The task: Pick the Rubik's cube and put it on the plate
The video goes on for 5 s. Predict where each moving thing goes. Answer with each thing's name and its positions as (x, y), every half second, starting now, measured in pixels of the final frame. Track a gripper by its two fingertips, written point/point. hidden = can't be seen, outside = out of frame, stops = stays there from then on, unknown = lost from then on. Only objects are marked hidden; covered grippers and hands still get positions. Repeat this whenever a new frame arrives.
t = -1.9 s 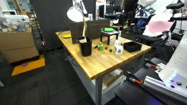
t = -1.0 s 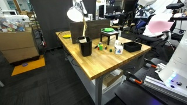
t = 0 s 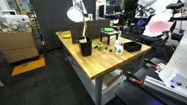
gripper: (128, 26)/(121, 30) (128, 26)/(121, 30) (128, 26)/(121, 30) (128, 26)/(121, 30) (127, 25)/(120, 29) (119, 25)/(112, 29) (116, 26)/(110, 29) (116, 27)/(110, 31) (111, 31)/(105, 33) (111, 31)/(105, 33) (110, 30)/(104, 33)

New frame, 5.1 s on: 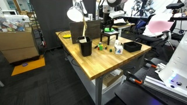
small Rubik's cube: (100, 45) (100, 45) (100, 45) (100, 45) (100, 45) (100, 45) (100, 45) (100, 45) (100, 45) (99, 44) (99, 40)
gripper: (109, 30)/(103, 33) (107, 34)/(101, 36) (107, 34)/(101, 36) (107, 34)/(100, 36) (104, 38)/(98, 40) (104, 38)/(98, 40) (104, 40)/(98, 41) (103, 42)/(97, 43) (102, 43)/(98, 44) (101, 43)/(99, 44) (100, 38)/(98, 39)

